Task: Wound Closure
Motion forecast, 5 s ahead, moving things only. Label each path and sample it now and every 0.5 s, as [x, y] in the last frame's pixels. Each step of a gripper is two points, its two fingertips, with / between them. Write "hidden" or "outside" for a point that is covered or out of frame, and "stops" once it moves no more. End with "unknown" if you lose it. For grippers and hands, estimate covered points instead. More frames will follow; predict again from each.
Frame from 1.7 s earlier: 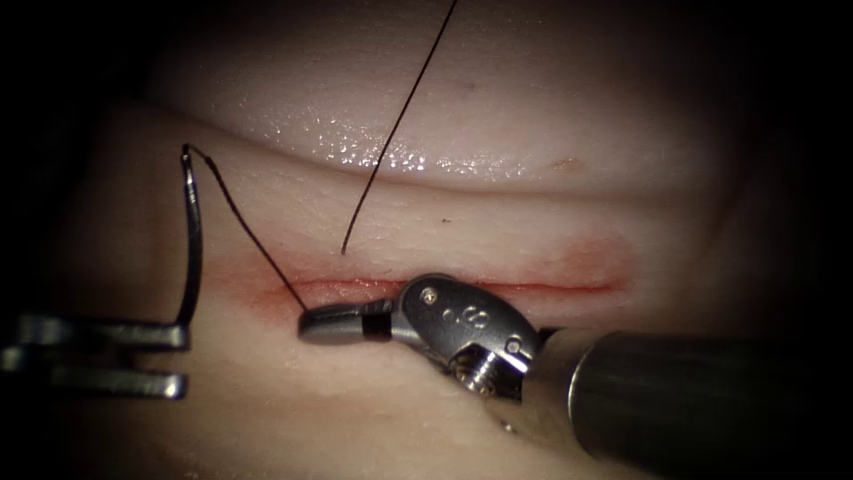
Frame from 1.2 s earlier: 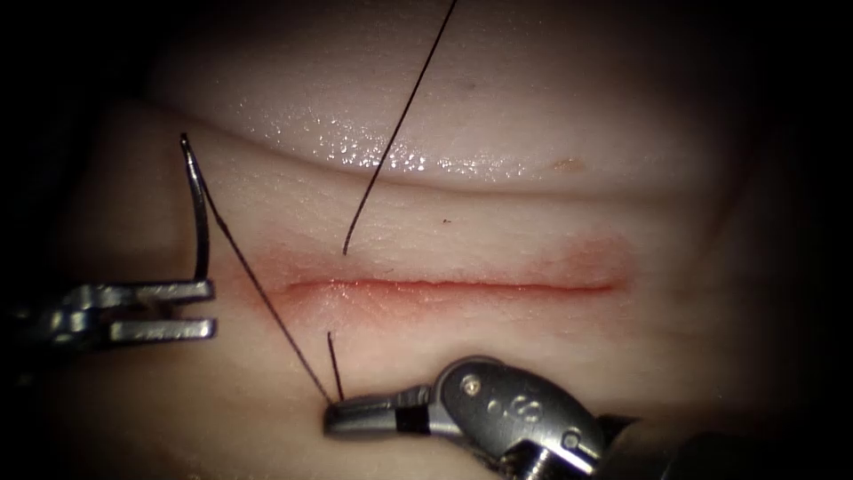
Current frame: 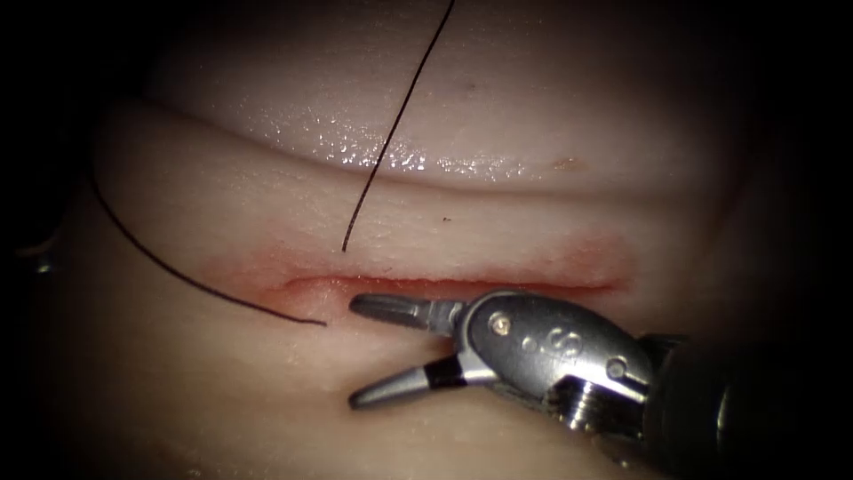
curved suture needle: [53, 173] [78, 177] [103, 182] [112, 186] [99, 192] [87, 196] [81, 189] [76, 184] [84, 180] [99, 175] [101, 181]
black suture thread: [336, 277] [334, 303] [333, 329] [330, 344] [325, 346] [321, 345] [320, 339] [322, 325] [330, 329] [322, 387] [321, 389]
left gripper: [51, 241]/[56, 264] [79, 242]/[84, 270] [107, 242]/[111, 275] [117, 247]/[122, 280] [101, 257]/[107, 283] [87, 264]/[93, 284] [81, 258]/[87, 278] [77, 253]/[82, 273] [87, 243]/[92, 267] [103, 229]/[107, 261] [102, 236]/[103, 266]
right gripper: [350, 304]/[350, 401] [336, 350]/[336, 417] [321, 396]/[321, 432] [319, 413]/[319, 446] [337, 384]/[337, 457] [347, 355]/[347, 454] [322, 324]/[321, 392] [309, 308]/[307, 345] [328, 336]/[328, 351] outside outside

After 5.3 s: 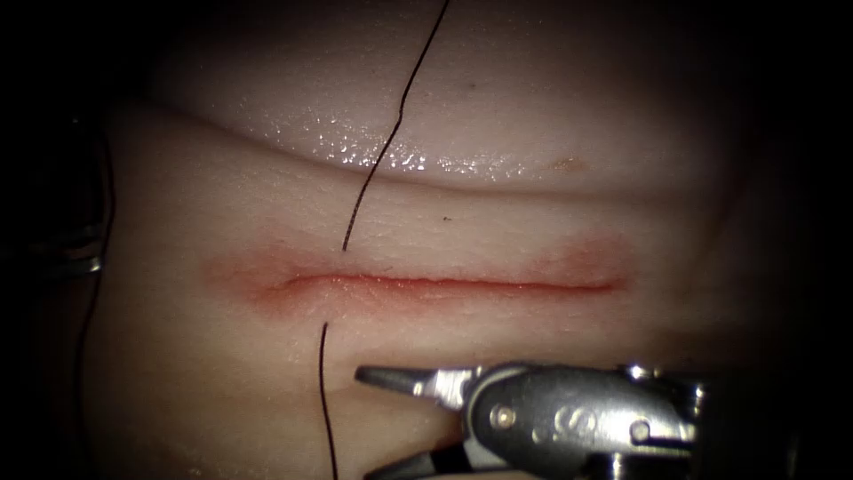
black suture thread: [323, 389] [324, 389] [332, 391] [352, 395] [333, 392] [301, 392] [309, 389] [310, 389] [314, 390] [326, 391] [339, 392]
left gripper: [100, 236]/[101, 265] [103, 236]/[105, 267] [103, 236]/[106, 267] [105, 237]/[109, 269] [109, 240]/[113, 271] [109, 241]/[115, 273] [111, 243]/[116, 275] [111, 243]/[116, 275] [111, 246]/[117, 278] stops
right gripper: [356, 373]/[364, 477] [337, 292]/[337, 383] [319, 306]/[319, 371] [333, 360]/[333, 376] outside outside [350, 382]/[359, 465] [321, 305]/[327, 396] [309, 298]/[313, 376] [320, 383]/[322, 428] [331, 468]/[332, 478]

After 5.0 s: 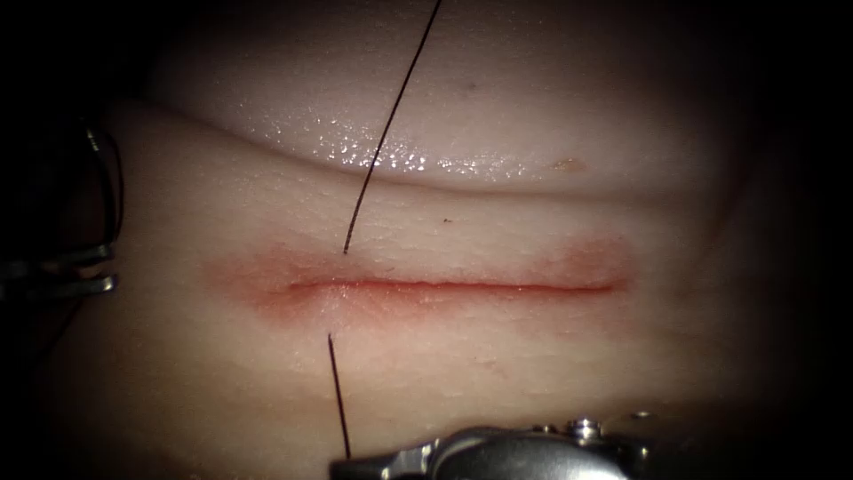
black suture thread: [339, 392] [332, 392] [329, 392] [329, 392] [322, 392] [314, 392] [343, 392] [336, 392] [343, 392] [357, 392] [369, 392]
right gripper: [331, 468]/[332, 478] outside outside [335, 321]/[346, 418] [310, 298]/[316, 360] [315, 352]/[318, 367] [339, 439]/[341, 455] outside outside [320, 295]/[333, 385] [323, 312]/[333, 378]

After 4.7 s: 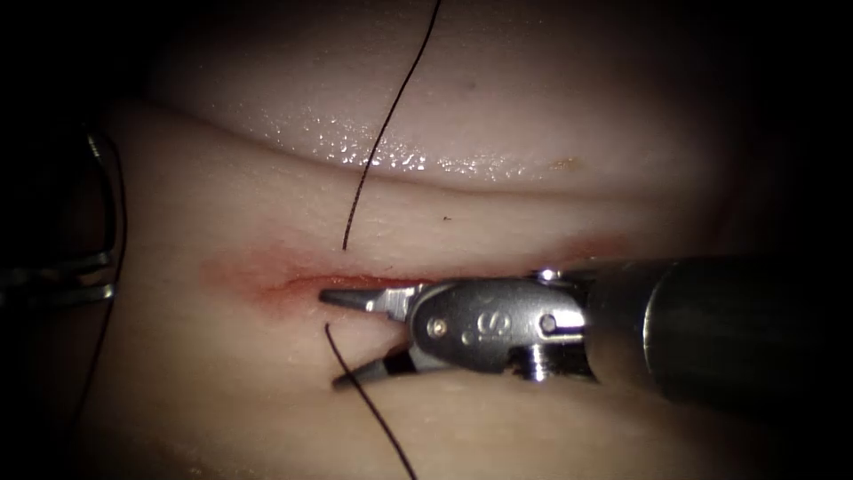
black suture thread: [363, 392] [374, 392] [374, 392] [341, 392] [339, 392] [339, 392] [339, 392] [333, 392] [333, 392] [330, 392] [340, 392]
right gripper: [320, 295]/[333, 385] [325, 324]/[332, 373] [332, 374]/[335, 386] [344, 478]/[346, 478] outside [328, 308]/[343, 408] [303, 280]/[313, 365] [315, 324]/[316, 339] [327, 454]/[329, 456] outside [323, 411]/[344, 478]

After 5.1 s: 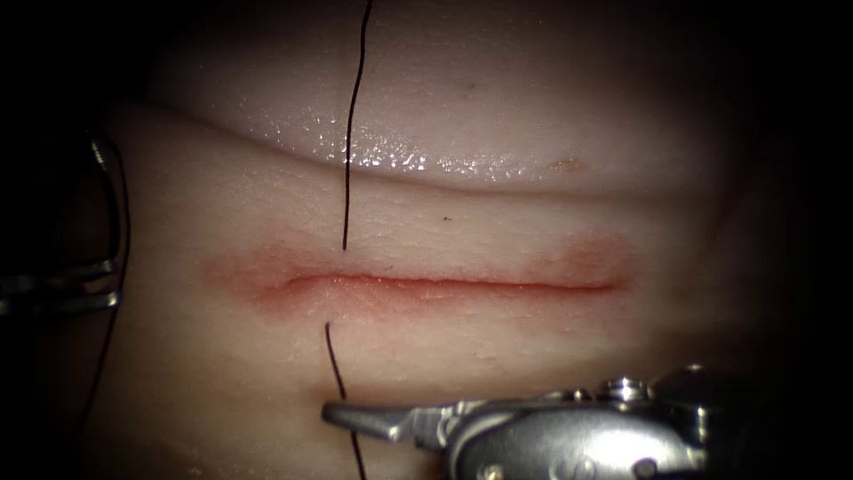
black suture thread: [343, 392] [346, 392] [350, 392] [350, 392] [331, 392] [334, 392] [365, 391] [385, 390] [424, 372] [396, 399] [406, 378]
right gripper: [323, 411]/[344, 478] [308, 360]/[319, 399] [301, 332]/[304, 347] [315, 396]/[317, 413] [321, 478]/[324, 478] [329, 463]/[345, 478] [310, 323]/[322, 402] [299, 284]/[307, 371] [312, 321]/[315, 351] [307, 372]/[309, 387] [369, 291]/[371, 349]

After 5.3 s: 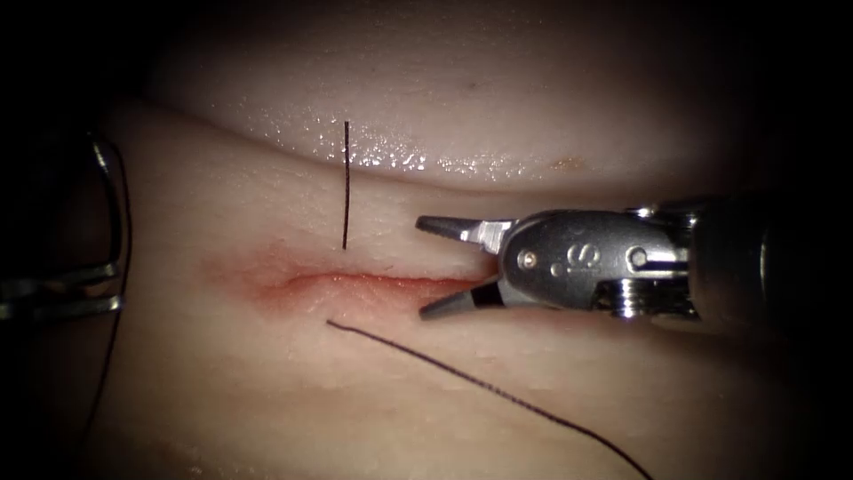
curved suture needle: [116, 201] [116, 201] [116, 201] [116, 201] [120, 204] [123, 205] [118, 202] [111, 197] [104, 190] [99, 184] [112, 210]
black suture thread: [420, 357] [420, 357] [420, 357] [418, 361] [409, 371] [400, 379] [392, 385] [388, 388] [395, 383] stops
left gripper: [117, 271]/[123, 303] [117, 272]/[123, 304] [117, 272]/[123, 304] [117, 272]/[123, 304] [121, 274]/[126, 306] [124, 276]/[128, 308] [119, 271]/[124, 303] [112, 264]/[117, 295] [103, 255]/[108, 284] [95, 241]/[102, 267] [92, 266]/[119, 283]
right gripper: [417, 223]/[420, 313] [383, 166]/[356, 224] [343, 176]/[325, 203] [320, 180]/[316, 189] [319, 165]/[315, 174] [316, 152]/[312, 162] [316, 136]/[312, 146] [320, 114]/[311, 133] [351, 82]/[328, 136] [441, 79]/[423, 137] [508, 105]/[492, 172]

